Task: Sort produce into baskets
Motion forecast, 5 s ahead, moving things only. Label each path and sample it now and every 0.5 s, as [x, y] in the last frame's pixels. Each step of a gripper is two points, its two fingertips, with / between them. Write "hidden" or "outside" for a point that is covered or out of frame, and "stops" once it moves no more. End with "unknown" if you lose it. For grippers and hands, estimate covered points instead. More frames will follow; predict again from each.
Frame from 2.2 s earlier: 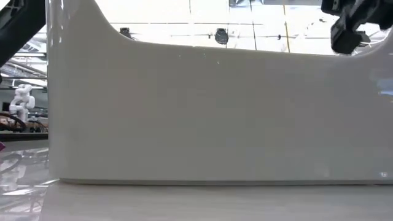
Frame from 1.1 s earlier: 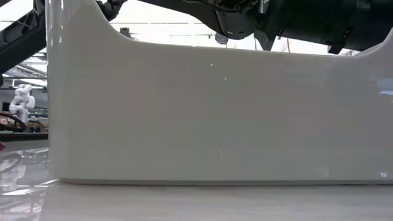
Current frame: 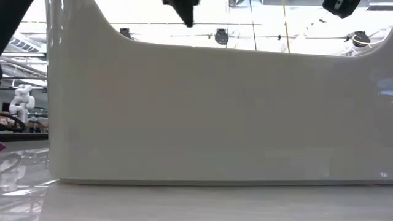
purple produce item: [1, 147] [1, 147] [1, 147] [1, 147] [1, 148] [7, 124] [32, 44] hidden hidden hidden hidden
right gripper: outside [294, 0]/[296, 0] [280, 7]/[282, 5] [277, 14]/[279, 12] [277, 15]/[279, 13] [278, 15]/[280, 13] [288, 12]/[290, 10] [305, 1]/[306, 0] outside outside outside

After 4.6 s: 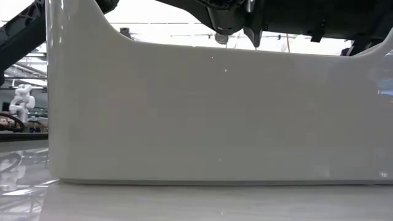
left gripper: outside outside [360, 46]/[378, 15] [225, 27]/[235, 17] [172, 6]/[180, 2] [164, 14]/[173, 11] [169, 32]/[179, 28] outside outside outside [153, 12]/[151, 1]
right gripper: outside outside outside [298, 80]/[309, 83] [276, 103]/[292, 104] [270, 117]/[288, 117] [270, 126]/[286, 126] [271, 126]/[284, 126] [273, 126]/[283, 126] [277, 116]/[288, 116] [286, 95]/[298, 95]

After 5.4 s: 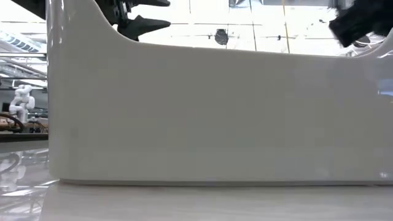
left gripper: [171, 24]/[170, 4] [175, 12]/[172, 0] [175, 17]/[175, 0] [174, 19]/[175, 1] [171, 18]/[172, 1] [169, 24]/[171, 3] [167, 26]/[170, 6] [166, 31]/[170, 10] [165, 36]/[168, 17] [158, 45]/[164, 30] [163, 41]/[167, 21]
right gripper: outside outside outside outside [348, 118]/[364, 118] [349, 127]/[368, 127] [347, 125]/[372, 125] [347, 120]/[372, 120] outside outside outside

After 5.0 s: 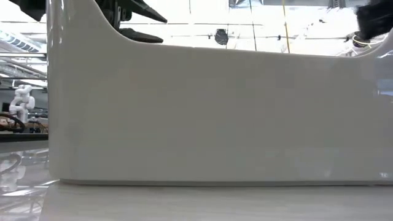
left gripper: [163, 41]/[167, 21] [163, 38]/[168, 15] [167, 29]/[169, 3] [158, 20]/[157, 0] [151, 19]/[149, 0] [145, 19]/[144, 0] [133, 30]/[135, 0] [152, 38]/[155, 8] [164, 29]/[164, 6] [174, 17]/[172, 2] [161, 7]/[159, 0]
right gripper: outside [270, 92]/[292, 95] [247, 97]/[269, 103] [235, 118]/[257, 122] [236, 125]/[253, 127] [239, 128]/[251, 129] [233, 114]/[246, 115] [301, 61]/[286, 25] outside outside outside

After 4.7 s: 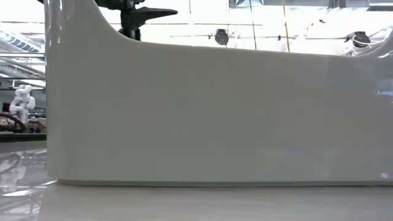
left gripper: [178, 12]/[175, 0] [150, 4]/[148, 0] [135, 18]/[136, 9] [130, 37]/[130, 29] [125, 44]/[124, 39] [127, 44]/[127, 40] [132, 38]/[131, 34] [130, 33]/[130, 30] [133, 37]/[132, 34] [133, 52]/[132, 49] [125, 75]/[125, 71]
right gripper: outside outside outside [345, 41]/[348, 38] [335, 36]/[337, 33] [325, 33]/[326, 30] [323, 44]/[324, 41] [321, 63]/[322, 61] [324, 80]/[325, 77] [325, 89]/[327, 87] [325, 89]/[327, 87]

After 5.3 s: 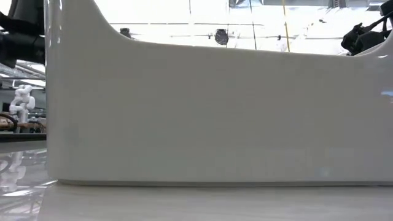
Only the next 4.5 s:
left gripper: [122, 87]/[122, 83] [119, 94]/[119, 91] stops

